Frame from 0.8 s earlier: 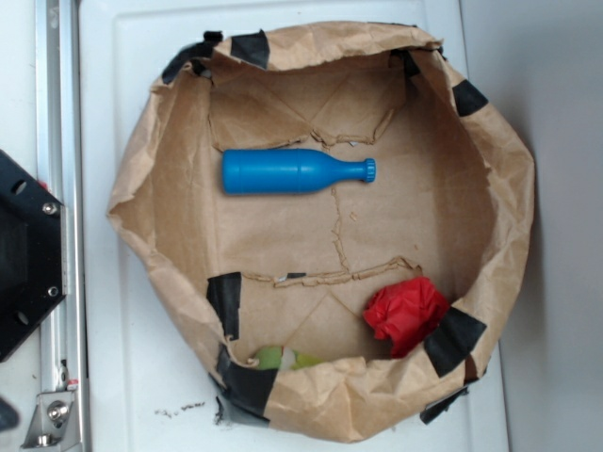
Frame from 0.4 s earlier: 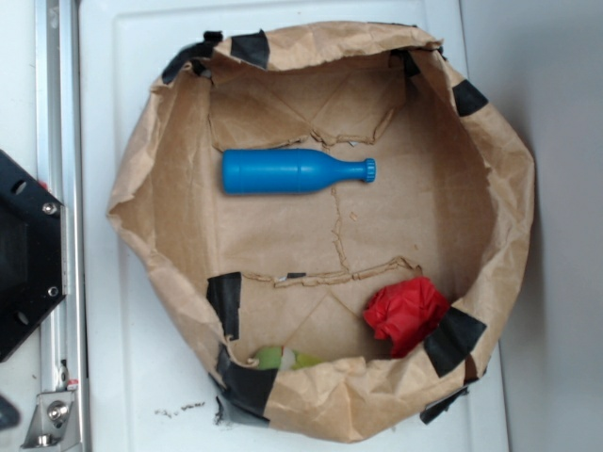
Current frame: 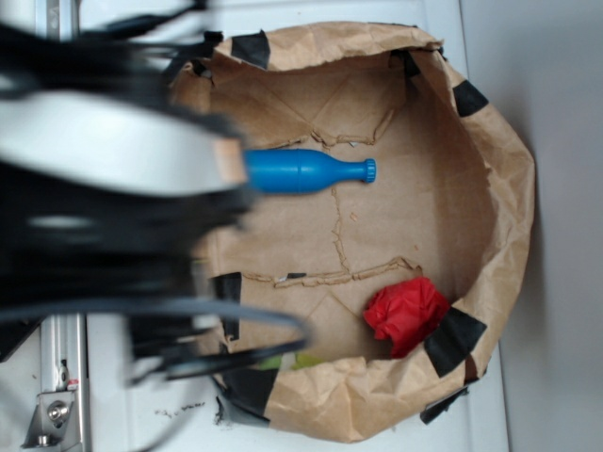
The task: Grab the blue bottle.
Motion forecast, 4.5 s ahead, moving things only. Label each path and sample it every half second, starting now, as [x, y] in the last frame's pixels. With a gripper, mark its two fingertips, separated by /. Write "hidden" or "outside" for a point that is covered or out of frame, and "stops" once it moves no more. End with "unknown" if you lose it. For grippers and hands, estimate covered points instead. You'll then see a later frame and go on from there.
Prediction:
blue plastic bottle: [294, 171] [294, 171] [294, 171] [294, 167] [290, 182] [285, 187] [285, 182] [304, 177] [353, 191] [323, 225]
crumpled red paper: [406, 315] [406, 315] [406, 315] [406, 315] [396, 307] [391, 304] stops
black robot gripper: [160, 174]/[155, 297] [210, 155]/[203, 264] [261, 135]/[250, 231] [275, 127]/[267, 206] [278, 148]/[264, 206] [278, 158]/[263, 205] [276, 154]/[263, 202] [293, 147]/[281, 201] [339, 156]/[331, 223] [306, 186]/[301, 264]

